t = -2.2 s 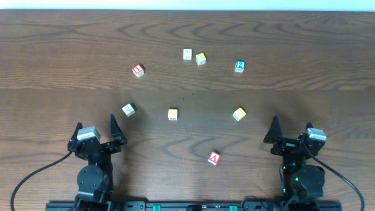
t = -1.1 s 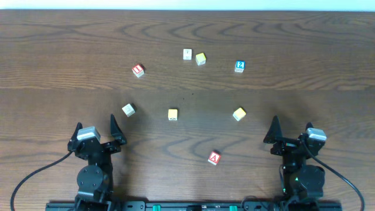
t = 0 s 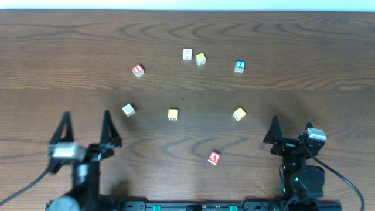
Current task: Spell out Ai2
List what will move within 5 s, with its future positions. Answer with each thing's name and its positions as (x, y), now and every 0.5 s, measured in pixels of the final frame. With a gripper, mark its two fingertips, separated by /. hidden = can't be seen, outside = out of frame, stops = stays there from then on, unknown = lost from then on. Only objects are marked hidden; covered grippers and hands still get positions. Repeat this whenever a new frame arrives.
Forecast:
red letter I block: (138, 70) (138, 70) (138, 70) (138, 70) (138, 70) (138, 70) (138, 70) (138, 70) (138, 71) (149, 73) (168, 80)
left gripper: (67, 111)/(107, 110) (87, 104)/(109, 95) (107, 96)/(111, 79) (129, 73)/(130, 58) (120, 56)/(139, 45) (125, 65)/(150, 50) (127, 71)/(151, 54) (128, 74)/(149, 58) (130, 75)/(146, 65) (144, 75)/(155, 70) (163, 79)/(174, 78)
right gripper: (276, 115)/(309, 123) (275, 108)/(294, 103) (274, 100)/(280, 83) (244, 104)/(247, 87) (233, 109)/(235, 93) (234, 112)/(236, 96) (235, 113)/(237, 97) stops

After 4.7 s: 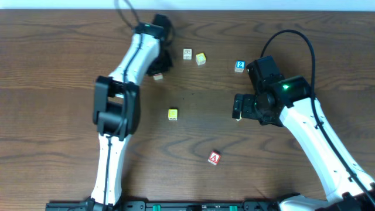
red letter I block: (157, 74) (175, 84) (192, 93) stops
red letter A block: (214, 158) (214, 158) (214, 158) (214, 158) (214, 158) (214, 158) (214, 158) (214, 158) (214, 158) (215, 157) (219, 151)
left gripper: (152, 74)/(163, 71) (170, 83)/(181, 83) (186, 90)/(197, 91) (187, 90)/(198, 91) (188, 89)/(199, 90) (185, 87)/(197, 89) (183, 86)/(195, 88) (181, 96)/(193, 99) (184, 143)/(195, 148) (193, 152)/(204, 158) (201, 155)/(211, 161)
right gripper: (236, 115)/(238, 99) (236, 117)/(238, 100) (244, 115)/(247, 98) (245, 116)/(249, 99) (248, 116)/(252, 100) (256, 118)/(261, 101) (264, 119)/(271, 103) (273, 122)/(281, 105) (281, 130)/(290, 112) (282, 131)/(292, 113) (281, 127)/(291, 109)

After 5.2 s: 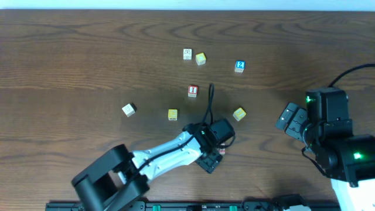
left gripper: (204, 156)/(214, 162) (211, 152)/(223, 159) (213, 148)/(230, 156) (214, 147)/(230, 153) (216, 147)/(228, 152) (216, 147)/(226, 151) (215, 147)/(226, 151) (204, 131)/(215, 135) (186, 105)/(196, 108) (175, 90)/(186, 92) (177, 91)/(188, 93)
right gripper: (280, 125)/(291, 108) (280, 128)/(291, 111) (280, 128)/(291, 111) (280, 129)/(291, 112) (280, 130)/(291, 113) (280, 130)/(291, 113) (280, 131)/(291, 113) (280, 132)/(290, 114) stops

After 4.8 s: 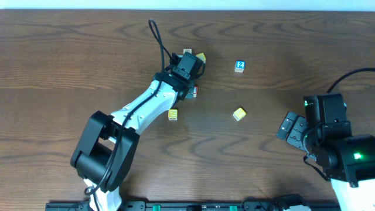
left gripper: (176, 90)/(187, 93) (178, 91)/(189, 94) (178, 92)/(189, 94) (177, 92)/(189, 94) (174, 91)/(186, 94) (166, 90)/(174, 92) (168, 91)/(175, 93) (170, 92)/(176, 93) (172, 92)/(177, 93) (174, 91)/(180, 92) (166, 90)/(172, 92)

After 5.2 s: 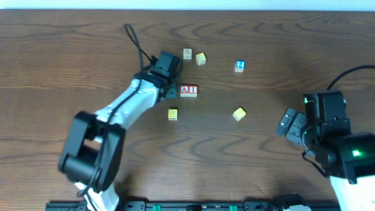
blue number 2 block: (240, 66) (240, 66) (240, 66) (240, 66) (241, 67) (242, 67) (241, 70) (229, 78) (222, 83) hidden hidden
left gripper: (163, 90)/(169, 91) (143, 85)/(150, 85) (135, 89)/(143, 88) (127, 92)/(135, 91) stops
right gripper: (280, 131)/(289, 113) (262, 103)/(272, 90) (246, 83)/(264, 79) (231, 64)/(257, 69) (233, 65)/(254, 68) (236, 66)/(251, 68) (235, 68)/(247, 69) (223, 76)/(235, 77) (221, 84)/(233, 84) (221, 91)/(231, 93) (208, 96)/(218, 97)

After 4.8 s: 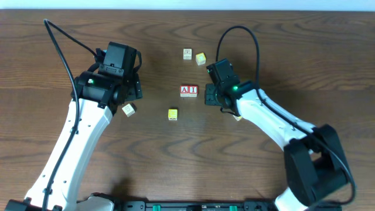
right gripper: (209, 97)/(219, 98) (206, 95)/(217, 96) (204, 93)/(215, 95) (203, 93)/(215, 95) (211, 91)/(221, 94) (215, 91)/(222, 93) (212, 91)/(218, 93) stops

